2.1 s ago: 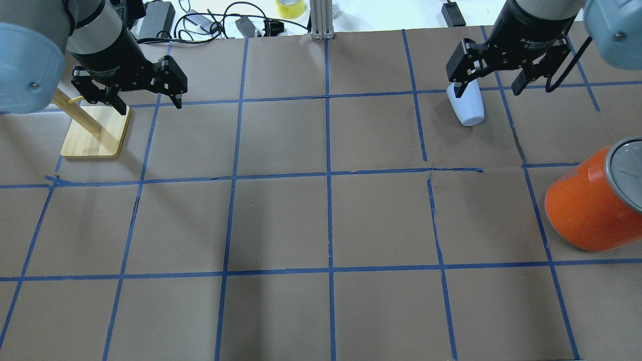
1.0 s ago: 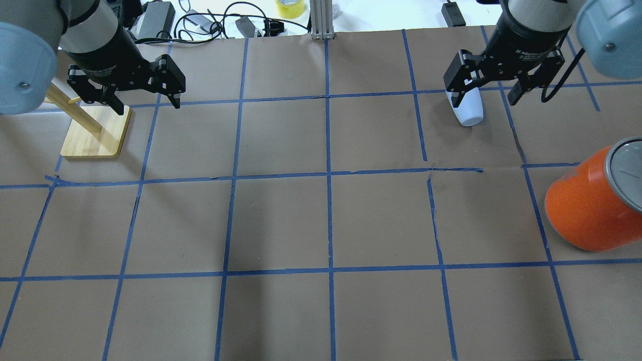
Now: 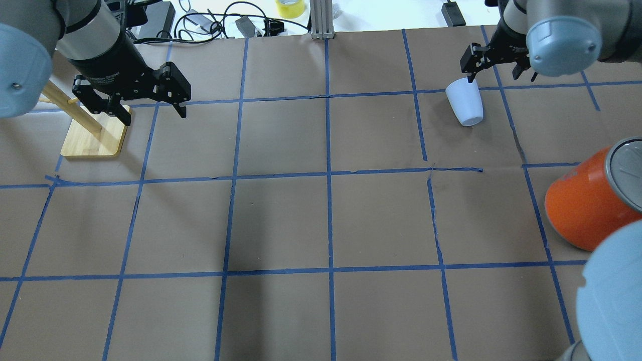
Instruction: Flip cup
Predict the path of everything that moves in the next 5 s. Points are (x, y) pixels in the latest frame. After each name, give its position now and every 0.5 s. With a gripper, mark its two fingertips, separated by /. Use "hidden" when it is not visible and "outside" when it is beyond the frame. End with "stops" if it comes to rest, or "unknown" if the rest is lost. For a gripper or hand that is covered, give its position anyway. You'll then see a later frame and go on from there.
pale blue cup: (465, 103) (465, 103) (467, 103) (470, 103) (469, 103) (468, 103) (463, 100) (458, 96) (388, 119) (340, 140) (324, 152)
robot's right gripper: (471, 78)/(512, 76) (457, 82)/(493, 79) (455, 89)/(488, 87) (457, 92)/(490, 91) (455, 90)/(488, 91) (454, 87)/(487, 93) (453, 89)/(483, 96) (438, 82)/(466, 83) (362, 107)/(388, 95) (313, 150)/(331, 127) (301, 169)/(306, 141)

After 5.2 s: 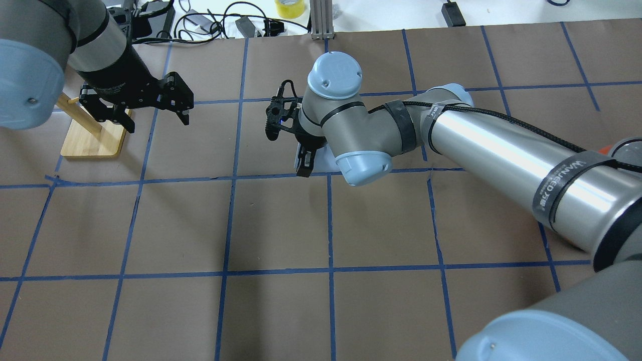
robot's left gripper: (136, 129)/(186, 121) (136, 128)/(185, 121) (136, 128)/(185, 120) (136, 128)/(186, 121) (141, 130)/(189, 122) (151, 130)/(198, 121) (158, 131)/(204, 122) (205, 129)/(243, 115) (244, 136)/(276, 121) (267, 138)/(296, 124) (288, 150)/(315, 138)
robot's right gripper: (298, 170)/(301, 141) (300, 173)/(302, 145) (300, 172)/(302, 144) (299, 175)/(300, 148) (297, 176)/(299, 148) (295, 171)/(300, 139) (307, 146)/(325, 115) (384, 130)/(413, 102) (456, 102)/(505, 83) (468, 74)/(524, 63) (463, 68)/(520, 67)

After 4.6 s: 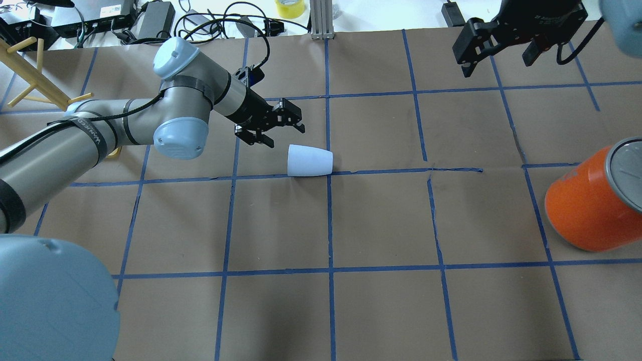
pale blue cup: (310, 160) (310, 160) (311, 161) (308, 159) (294, 151) (265, 138) (230, 125) (195, 112) (190, 121) stops
robot's left gripper: (272, 142)/(301, 128) (291, 153)/(318, 140) (294, 158)/(321, 145) (304, 156)/(316, 150) (298, 137)/(302, 134) (275, 120)/(277, 120) (223, 96)/(225, 95) (199, 102)/(201, 102) (197, 112)/(200, 111) (179, 108)/(205, 106) (146, 101)/(190, 97)
robot's right gripper: (467, 71)/(523, 62) (461, 69)/(518, 69) (457, 75)/(512, 73) (456, 80)/(512, 78) (456, 84)/(511, 81) (456, 86)/(510, 83) stops

